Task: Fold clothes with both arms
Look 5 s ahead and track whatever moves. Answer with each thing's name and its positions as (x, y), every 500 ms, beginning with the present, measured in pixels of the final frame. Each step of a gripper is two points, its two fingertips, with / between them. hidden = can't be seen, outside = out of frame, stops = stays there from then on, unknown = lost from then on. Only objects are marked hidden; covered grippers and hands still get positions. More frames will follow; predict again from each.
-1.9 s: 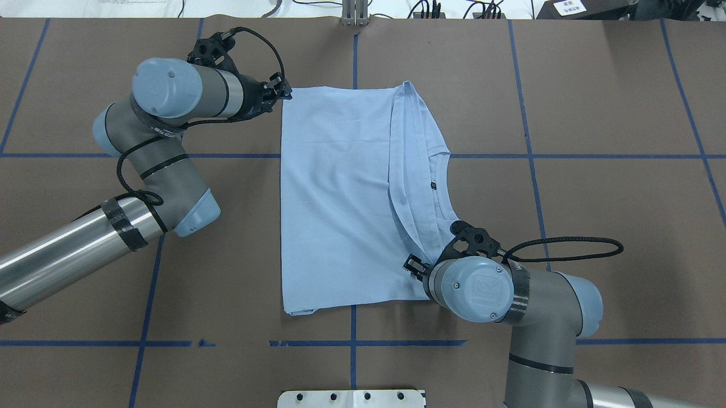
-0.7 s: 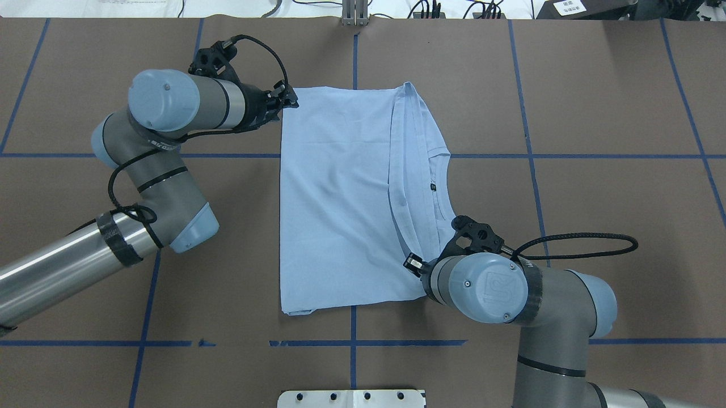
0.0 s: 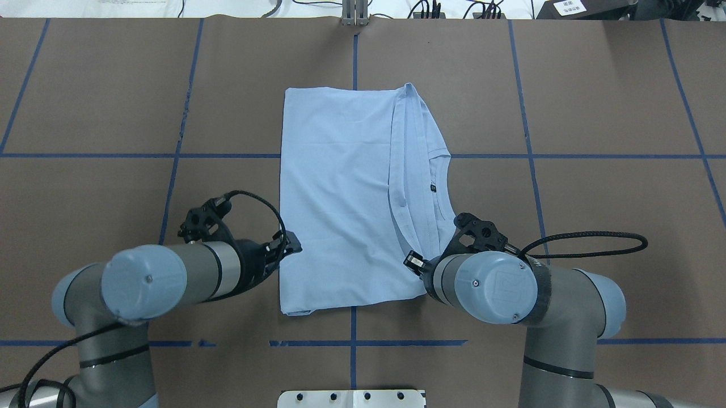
light blue shirt: (358, 198) (358, 198) (358, 198) (359, 198) (362, 190) (365, 182) (368, 175) (366, 168) (363, 159) stops
robot's left gripper: (279, 259)/(300, 243) (275, 302)/(295, 287) (278, 307)/(294, 295) (289, 313)/(291, 312) (301, 318)/(301, 317) (301, 279)/(302, 279) (296, 185)/(297, 184) (288, 137)/(289, 137) (278, 92)/(279, 91) (241, 80)/(272, 64) (199, 98)/(235, 88)
robot's right gripper: (424, 275)/(425, 276) (424, 274)/(426, 275) (424, 274)/(426, 275) (424, 274)/(426, 274) (430, 276)/(432, 277) (445, 238)/(446, 239) (431, 156)/(432, 157) (414, 121)/(415, 122) (405, 85)/(410, 90) (424, 37)/(454, 58) (503, 51)/(540, 66)

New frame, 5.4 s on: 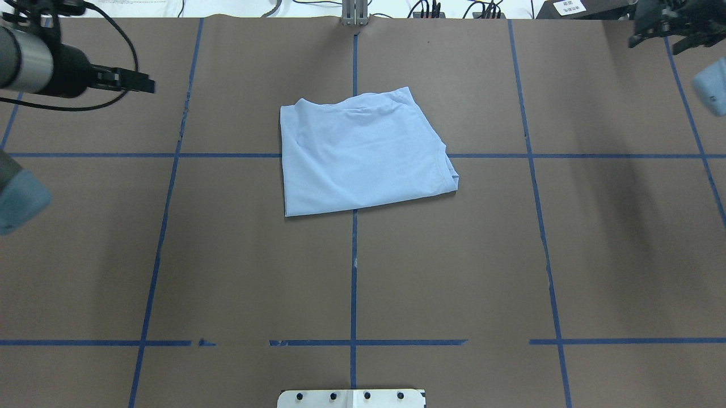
robot's left gripper: (110, 83)/(153, 87) outside outside outside outside outside outside outside outside outside outside
robot's right gripper: (631, 45)/(672, 51) outside outside outside outside outside outside outside outside (718, 138)/outside (710, 131)/outside

